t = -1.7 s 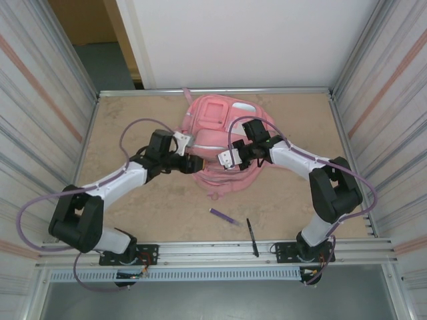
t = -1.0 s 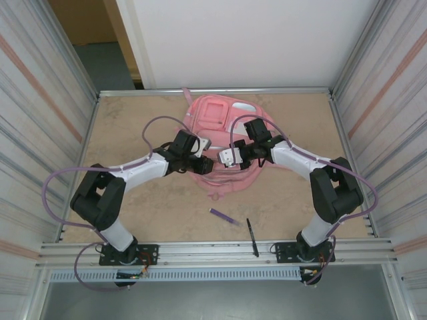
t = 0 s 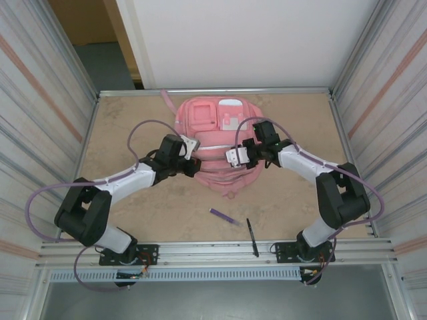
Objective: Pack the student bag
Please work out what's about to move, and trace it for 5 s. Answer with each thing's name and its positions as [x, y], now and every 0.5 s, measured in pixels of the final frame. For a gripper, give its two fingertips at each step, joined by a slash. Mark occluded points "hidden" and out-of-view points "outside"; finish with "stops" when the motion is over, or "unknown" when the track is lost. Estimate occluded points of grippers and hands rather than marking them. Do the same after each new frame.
purple pen: [225, 217] [225, 217] [225, 217] [225, 217] [225, 217] [225, 217] [225, 217] [225, 217] [225, 217] [225, 217] [215, 191]
robot's left gripper: [203, 164]/[203, 164] [214, 167]/[214, 167] [210, 169]/[210, 169] [193, 161]/[193, 161] [171, 157]/[181, 160] [205, 161]/[213, 180] [217, 160]/[219, 169] [215, 153]/[215, 153] [212, 147]/[213, 147] [210, 145]/[210, 145] [209, 144]/[209, 144]
robot's right gripper: [231, 159]/[230, 154] [221, 167]/[220, 157] [217, 164]/[217, 164] [214, 164]/[214, 164] [218, 175]/[215, 162] [232, 150]/[250, 129] [267, 145]/[290, 148] [242, 191]/[259, 190] [225, 222]/[237, 213] [225, 222]/[228, 218] [213, 196]/[215, 195]

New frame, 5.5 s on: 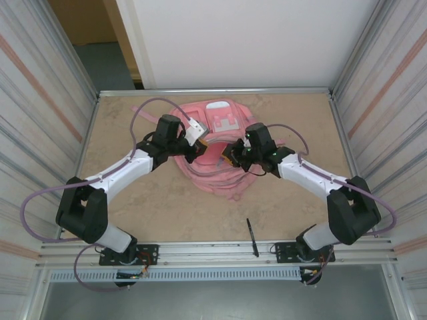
purple pen: [225, 154] [223, 148] [221, 144] [221, 144] [221, 144] [221, 144] [221, 144] [222, 144] [225, 143] hidden hidden
black pen: [252, 237] [252, 237] [252, 237] [252, 237] [252, 237] [251, 230] [248, 194] [241, 154] [230, 149] hidden hidden
robot's left gripper: [210, 146]/[210, 147] [215, 148]/[215, 148] [215, 146]/[215, 146] [214, 146]/[214, 146] [214, 147]/[214, 147] [214, 147]/[214, 147] [214, 147]/[214, 147] [219, 149]/[219, 149] [222, 147]/[222, 147] [219, 146]/[223, 151] [192, 147]/[200, 146]
robot's right gripper: [221, 155]/[222, 157] [222, 146]/[225, 153] [226, 147]/[231, 157] [243, 191]/[257, 194] [246, 229]/[255, 228] [251, 231]/[252, 231] [251, 180]/[251, 181] [246, 149]/[246, 150] [234, 143]/[238, 152] [248, 151]/[254, 161] [250, 165]/[260, 171]

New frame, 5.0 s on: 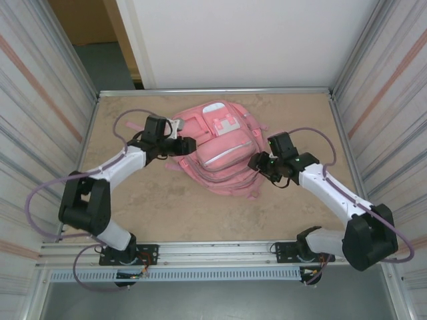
pink backpack: [219, 147] [219, 147] [216, 144] [199, 149] [195, 153] [198, 153] [201, 153] stops
robot's left gripper: [192, 147]/[199, 146] [198, 157]/[204, 153] [203, 157]/[204, 156] [197, 170]/[197, 169] [194, 170]/[194, 170] [196, 170]/[196, 170] [201, 172]/[202, 171] [202, 171]/[202, 170] [203, 170]/[204, 169] [203, 169]/[203, 169] [195, 164]/[196, 164]
robot's right gripper: [250, 165]/[260, 172] [245, 164]/[255, 170] [245, 159]/[252, 164] [231, 145]/[238, 150] [229, 161]/[240, 165] [203, 185]/[213, 188] [199, 180]/[209, 184] [203, 177]/[213, 182] [219, 182]/[226, 184] [220, 180]/[220, 180] [223, 176]/[223, 176]

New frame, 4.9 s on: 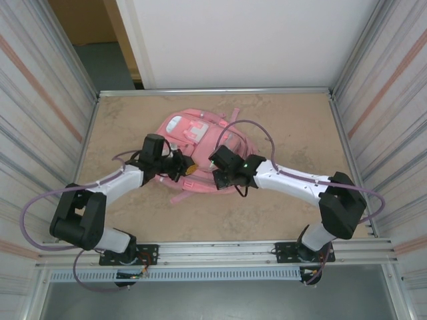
robot's left gripper: [198, 166]/[199, 166] [194, 160]/[195, 159] [177, 154]/[181, 147] [188, 168]/[191, 164] [183, 161]/[183, 161] [180, 147]/[181, 145] [175, 158]/[179, 151] [187, 166]/[187, 166] [184, 166]/[184, 166] [186, 172]/[188, 169] [204, 182]/[216, 175]
robot's right gripper: [220, 177]/[220, 177] [220, 177]/[220, 177] [200, 180]/[200, 180] [193, 183]/[193, 183] [218, 176]/[218, 176] [223, 170]/[223, 170] [201, 176]/[201, 176] [195, 182]/[195, 182] [217, 175]/[217, 175] [224, 173]/[231, 169] [288, 133]/[314, 138]

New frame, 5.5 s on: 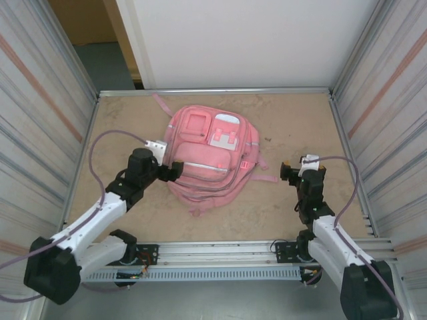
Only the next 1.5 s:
robot's left gripper: [159, 154]/[181, 161] [135, 143]/[157, 147] [132, 151]/[154, 153] [137, 146]/[158, 149]
robot's right gripper: [287, 162]/[312, 164] [283, 151]/[305, 152] [285, 147]/[307, 148] [284, 147]/[306, 148]

